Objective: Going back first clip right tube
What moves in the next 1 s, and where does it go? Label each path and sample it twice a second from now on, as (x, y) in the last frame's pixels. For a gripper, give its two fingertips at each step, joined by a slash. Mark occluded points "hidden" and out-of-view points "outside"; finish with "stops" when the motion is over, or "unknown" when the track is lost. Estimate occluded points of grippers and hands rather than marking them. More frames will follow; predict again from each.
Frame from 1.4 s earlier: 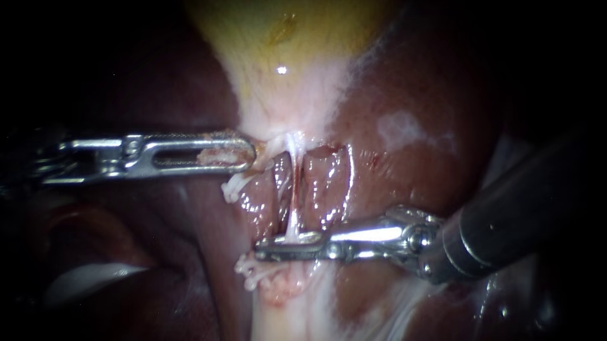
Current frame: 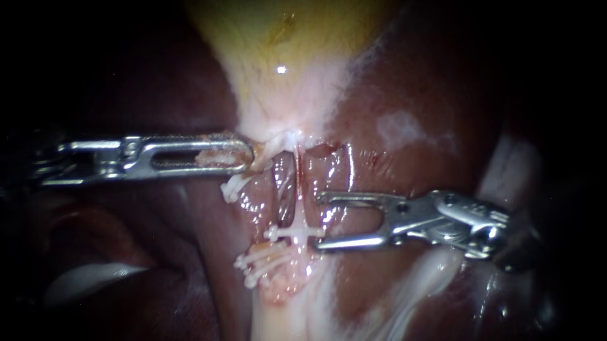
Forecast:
cut duct stump with clip: (254, 166) (256, 167) (266, 169)
left gripper: (254, 156)/(252, 152) (258, 159)/(256, 153) (279, 158)/(277, 153)
right gripper: (317, 197)/(312, 244) (362, 171)/(362, 227) (366, 168)/(367, 225)

